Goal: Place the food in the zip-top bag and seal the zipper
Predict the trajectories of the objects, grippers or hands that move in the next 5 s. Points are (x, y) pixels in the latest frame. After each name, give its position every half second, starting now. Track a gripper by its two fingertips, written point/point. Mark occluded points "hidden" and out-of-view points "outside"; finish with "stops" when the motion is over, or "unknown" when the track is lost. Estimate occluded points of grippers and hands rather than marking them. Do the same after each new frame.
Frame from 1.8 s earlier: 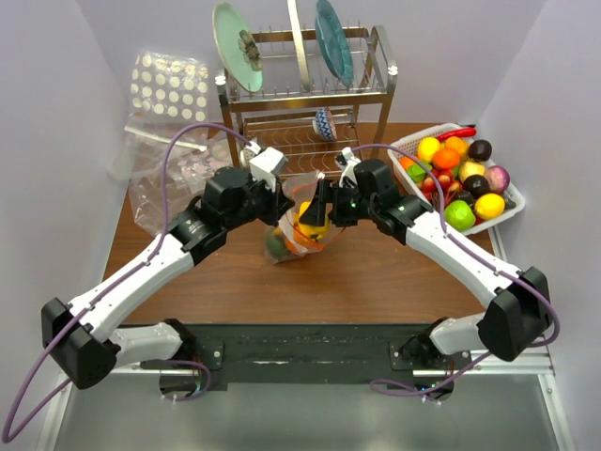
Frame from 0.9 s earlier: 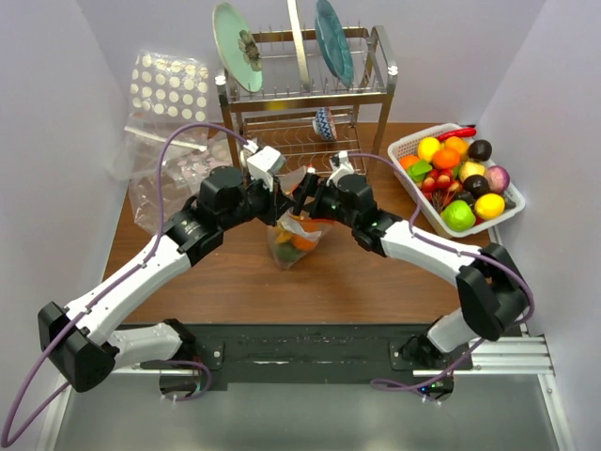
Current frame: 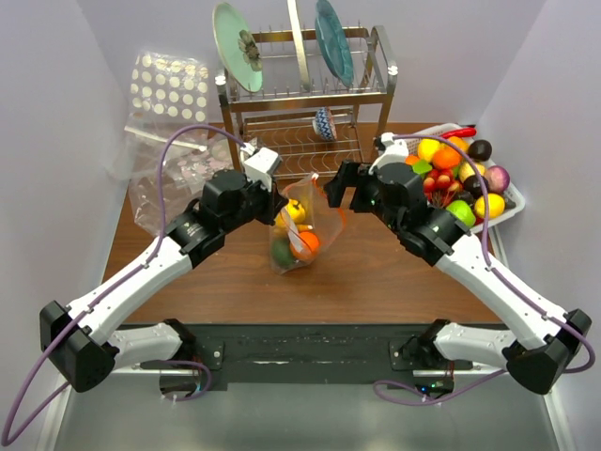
yellow bell pepper: (291, 214) (293, 213) (293, 214) (294, 214) (294, 215) (294, 215) (294, 215) (295, 216) (295, 216) (289, 219) (278, 226)
green starfruit: (420, 170) (420, 170) (420, 170) (420, 170) (421, 171) (424, 157) (400, 159) (353, 195) (326, 225) (308, 224) (306, 223)
robot's right gripper: (327, 185)/(360, 186) (388, 163)/(422, 171) (402, 154)/(429, 170) (402, 161)/(424, 176) (415, 167)/(426, 174) (421, 153)/(431, 162) (396, 160)/(407, 167) (353, 204)/(363, 203) (328, 236)/(335, 232) (305, 227)/(316, 226) (287, 212)/(313, 210)

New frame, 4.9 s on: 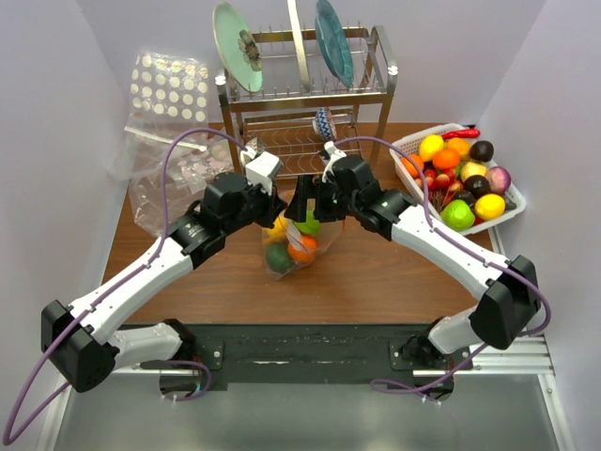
green starfruit: (307, 221) (304, 231) stops
bright orange fruit: (446, 159) (446, 159) (446, 159) hidden hidden hidden hidden (419, 154) (347, 188) (311, 218) (299, 220)
robot's right gripper: (286, 214)/(313, 212) (320, 193)/(348, 191) (390, 168)/(426, 172) (421, 158)/(453, 161) (425, 158)/(455, 162) (434, 158)/(460, 161) (443, 154)/(468, 159) (428, 149)/(456, 157) (340, 183)/(360, 181) (305, 227)/(320, 217) (291, 229)/(310, 221)

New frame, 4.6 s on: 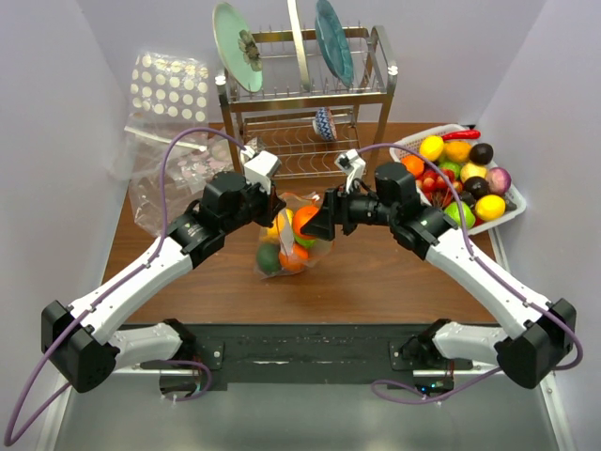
yellow bell pepper: (280, 224) (277, 225) (266, 230) stops
bright orange fruit: (307, 222) (298, 220) (309, 241) (306, 247) (304, 249) stops
green apple: (458, 215) (458, 215) (458, 215) hidden hidden hidden (455, 216) hidden (404, 188) (348, 208) (307, 231)
robot's right gripper: (303, 229)/(318, 219) (289, 227)/(308, 219) (291, 218)/(319, 209) (340, 191)/(375, 186) (421, 186)/(458, 195) (441, 206)/(474, 218) (446, 206)/(476, 220) (455, 200)/(481, 214) (415, 180)/(441, 191) (335, 205)/(351, 205) (298, 232)/(312, 226)

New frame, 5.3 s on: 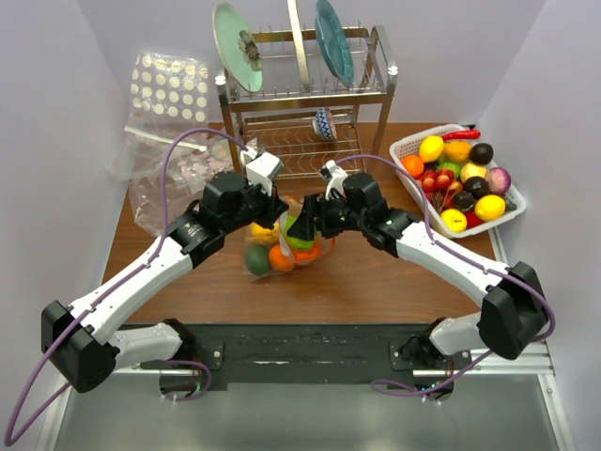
clear zip-top bag with orange zipper: (287, 239) (284, 237) (283, 242) (299, 243) (300, 240) (296, 237) (294, 237) (305, 234) (313, 232) (313, 234) (309, 239)
yellow bell pepper: (265, 230) (257, 230) (256, 235) (279, 242) (283, 238) (280, 233) (276, 233) hidden hidden hidden hidden
green starfruit: (297, 232) hidden hidden (315, 228) (314, 231) (312, 232) (308, 230) (318, 228) (327, 229) (332, 234) (329, 238)
bright orange fruit: (305, 250) (304, 244) (313, 237) (327, 237) (320, 248) (310, 256) (310, 254) (305, 245) (305, 245) (308, 252) (296, 251)
green apple: (300, 232) (297, 225) (293, 215) (291, 223) (294, 223) (296, 219) (292, 218) (299, 218) (306, 221) (309, 227) (310, 230)
orange fruit: (283, 257) (280, 253) (290, 255) (311, 260) (302, 261) (289, 260) (288, 258) (304, 259) (319, 262) (324, 265) (316, 267)
dark green avocado: (258, 259) (257, 259) (267, 269) (290, 274) (283, 264) (270, 253) (267, 253) (289, 263) (309, 271) (315, 274) (308, 274)
robot's left gripper: (287, 204)/(287, 204) (290, 209)/(290, 209) (302, 211)/(302, 211) (301, 206)/(301, 206) (295, 200)/(295, 200) (292, 202)/(292, 202) (292, 203)/(292, 203) (297, 212)/(297, 212) (294, 209)/(294, 209) (297, 215)/(297, 215) (301, 216)/(301, 216)
robot's right gripper: (289, 232)/(309, 227) (284, 218)/(304, 218) (281, 210)/(298, 211) (287, 215)/(309, 213) (311, 213)/(335, 207) (320, 244)/(339, 239) (335, 246)/(336, 246) (325, 190)/(325, 190) (333, 216)/(333, 216) (317, 216)/(317, 216) (296, 217)/(296, 217)

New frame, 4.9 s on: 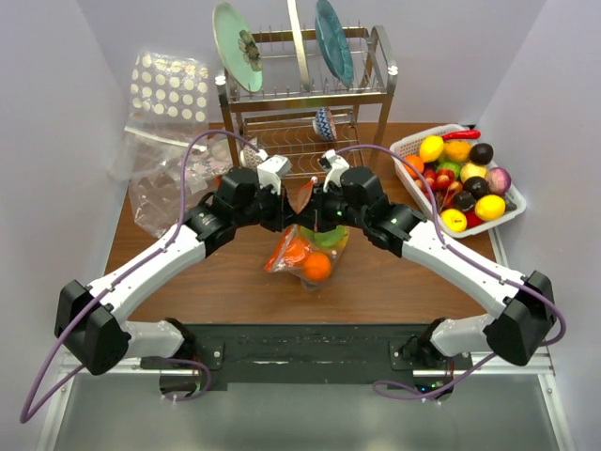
clear zip-top bag with orange zipper: (308, 240) (311, 237) (312, 237) (311, 236) (309, 236) (309, 237) (308, 240) (306, 247) (300, 260) (301, 264) (310, 252)
yellow bell pepper: hidden hidden hidden hidden hidden hidden hidden (323, 239) (320, 252) (326, 258) (336, 240)
green starfruit: (330, 236) (327, 240) (327, 239) (326, 238) (325, 235) (325, 235) (326, 237) (329, 247) (325, 263) (330, 270) (337, 252)
bright orange fruit: (295, 251) (299, 252) (300, 252) (299, 251) (297, 250) (296, 250) (293, 253) (288, 263) (278, 277) (280, 283) (290, 270)
green apple: (311, 229) (307, 231) (307, 229) (308, 229) (307, 227) (307, 228) (308, 230) (310, 237) (305, 248) (309, 252) (316, 236)
orange fruit: (316, 267) (315, 267) (318, 267) (317, 266) (316, 264) (315, 265) (311, 269) (306, 281) (295, 297) (298, 303) (310, 286)
dark green avocado: (309, 273) (306, 275) (306, 275) (306, 275) (305, 274) (303, 276) (300, 280) (295, 289) (283, 303) (286, 310) hidden
robot's left gripper: (299, 217)/(299, 217) (302, 215)/(302, 215) (302, 213)/(309, 217) (303, 219)/(311, 225) (301, 221)/(309, 228) (302, 228)/(302, 228) (305, 228)/(305, 228) (302, 235)/(302, 235) (294, 251)/(294, 251) stops
robot's right gripper: (296, 220)/(296, 220) (309, 221)/(309, 221) (310, 219)/(310, 219) (308, 218)/(308, 218) (304, 216)/(305, 216) (304, 215)/(312, 215) (351, 185)/(368, 184) (336, 210)/(345, 193) (339, 225)/(338, 198) (330, 226)/(326, 199) (327, 213)/(327, 213)

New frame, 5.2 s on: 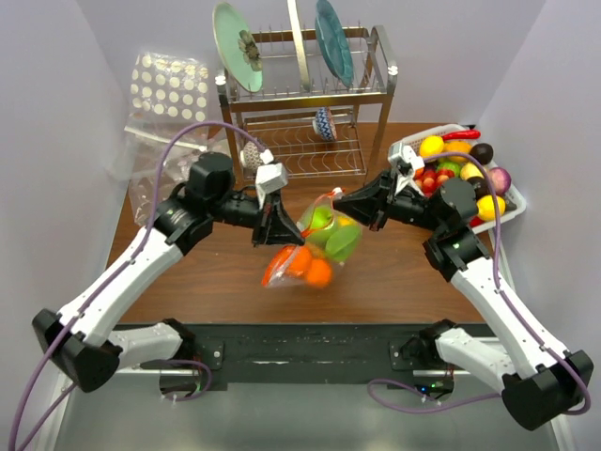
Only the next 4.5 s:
clear zip-top bag with orange zipper: (316, 242) (307, 247) (313, 250) (323, 251) (324, 252) (324, 252) (325, 252) (319, 255) (318, 258) (328, 250)
yellow bell pepper: (345, 228) (335, 243) (346, 247) (364, 246) (364, 247) (364, 247) (365, 248) (359, 260) (359, 261) (360, 254)
green starfruit: (343, 241) (330, 255) (336, 258) (348, 257) (348, 258) (348, 258) (349, 258) (338, 267) (339, 270) (349, 262)
bright orange fruit: (297, 260) (290, 250) (296, 247) (306, 250) (307, 252) (307, 252) (308, 252) (301, 251) (300, 256) (309, 252)
green apple: (321, 223) (321, 232) (330, 236) (340, 237) (341, 238) (341, 238) (342, 239) (339, 244) (339, 245) (343, 238)
orange fruit: (317, 273) (299, 268) (306, 268) (321, 272) (322, 273) (322, 273) (323, 273) (311, 274) (312, 279) (320, 274)
robot's left gripper: (305, 240)/(305, 240) (296, 228)/(301, 233) (311, 187)/(322, 202) (340, 199)/(347, 215) (344, 201)/(349, 214) (347, 209)/(348, 211) (347, 210)/(348, 212) (344, 220)/(345, 222) (340, 222)/(341, 224) (328, 227)/(328, 229)
robot's right gripper: (331, 203)/(331, 203) (337, 232)/(337, 232) (341, 227)/(341, 227) (343, 222)/(343, 222) (342, 224)/(342, 224) (342, 224)/(342, 224) (338, 226)/(346, 221) (340, 228)/(343, 223) (342, 227)/(342, 227) (366, 209)/(366, 209)

